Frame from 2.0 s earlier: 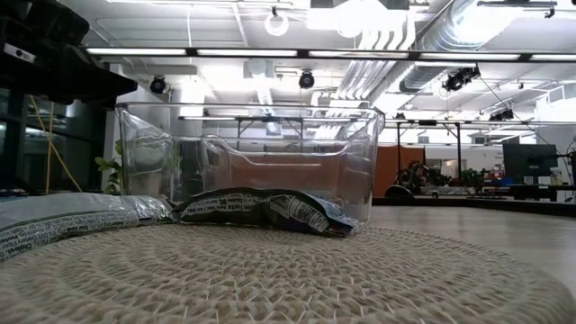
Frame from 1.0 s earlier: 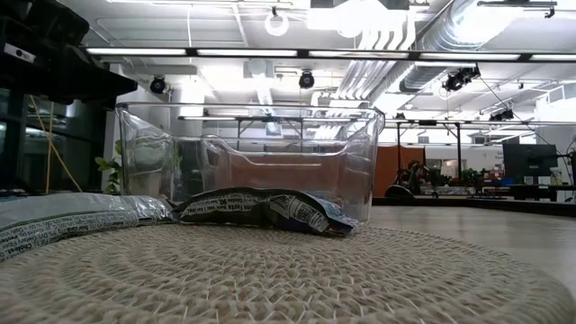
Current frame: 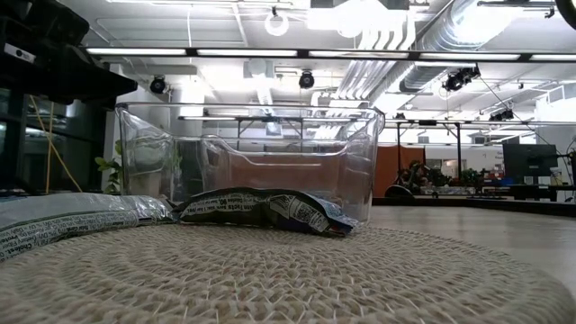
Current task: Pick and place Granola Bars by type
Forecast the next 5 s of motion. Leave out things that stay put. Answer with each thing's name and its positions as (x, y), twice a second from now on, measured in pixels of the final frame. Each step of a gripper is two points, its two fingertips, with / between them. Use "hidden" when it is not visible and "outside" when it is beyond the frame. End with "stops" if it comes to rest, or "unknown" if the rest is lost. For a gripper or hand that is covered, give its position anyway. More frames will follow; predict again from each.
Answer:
blue granola bar: hidden hidden hidden hidden hidden hidden hidden (304, 127) (309, 167) (301, 202) (301, 202)
robot's right gripper: outside outside outside outside outside outside/(253, 2) (267, 93)/(269, 98) (302, 133)/(302, 134) (309, 174)/(308, 175) (305, 173)/(305, 175) (296, 127)/(297, 132)

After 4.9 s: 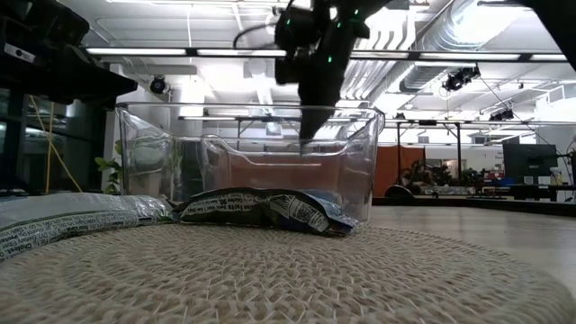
clear plastic bin: (249, 164) (249, 164) (249, 164) (249, 164) (249, 164) (249, 164) (249, 164) (248, 164) (239, 162) (226, 162) (222, 161)
robot's right gripper: (300, 142)/(300, 146) (268, 24)/(268, 46) outside outside outside (205, 40)/(245, 96) (284, 158)/(304, 166) (282, 171)/(302, 172) (267, 194)/(290, 190) (258, 192)/(285, 192) (258, 196)/(287, 197)

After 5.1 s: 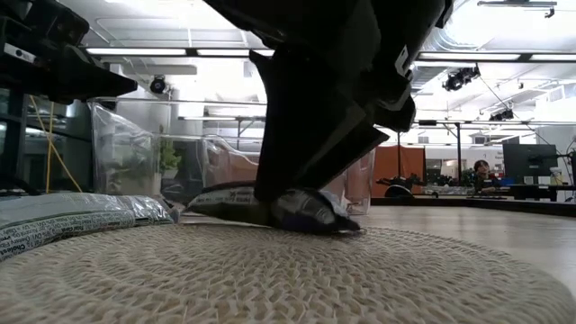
green and purple granola bar: (272, 208) (279, 209) (284, 208) (285, 115) (286, 21) hidden hidden hidden hidden (237, 157) (243, 192)
clear plastic bin: (222, 160) (223, 159) (228, 148) (225, 155) (222, 161) stops
robot's right gripper: (263, 199)/(292, 199) (279, 207)/(297, 206) (299, 200)/(302, 201) (283, 114)/(286, 117) outside outside outside outside (272, 52)/(272, 53) (250, 146)/(250, 146) (253, 179)/(253, 179)

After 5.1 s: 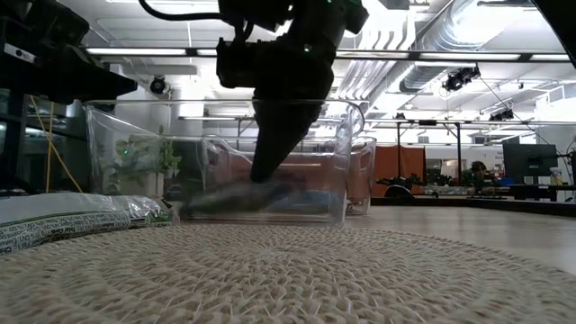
robot's right gripper: (253, 179)/(254, 179) (252, 165)/(253, 170) (203, 6)/(209, 31) outside outside outside outside outside outside outside outside

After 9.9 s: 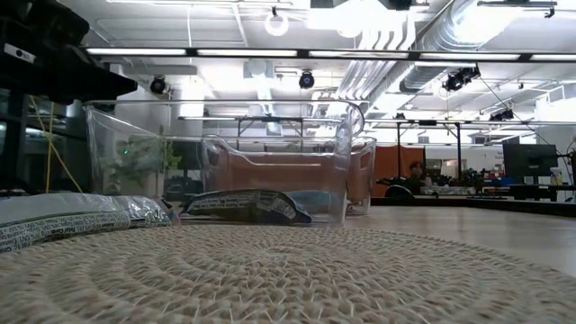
robot's left gripper: (133, 89)/(133, 89) (133, 89)/(133, 89) (133, 89)/(133, 89) (133, 89)/(133, 89) (133, 89)/(133, 89) (133, 89)/(133, 89) (133, 89)/(133, 89) (133, 89)/(133, 89) (133, 89)/(133, 89) (128, 83)/(128, 83) (129, 2)/(128, 1)
robot's right gripper: outside (407, 5)/(407, 5) (443, 54)/(443, 54) (438, 70)/(438, 70) (453, 111)/(453, 111) (465, 129)/(465, 129) (460, 137)/(460, 137) stops

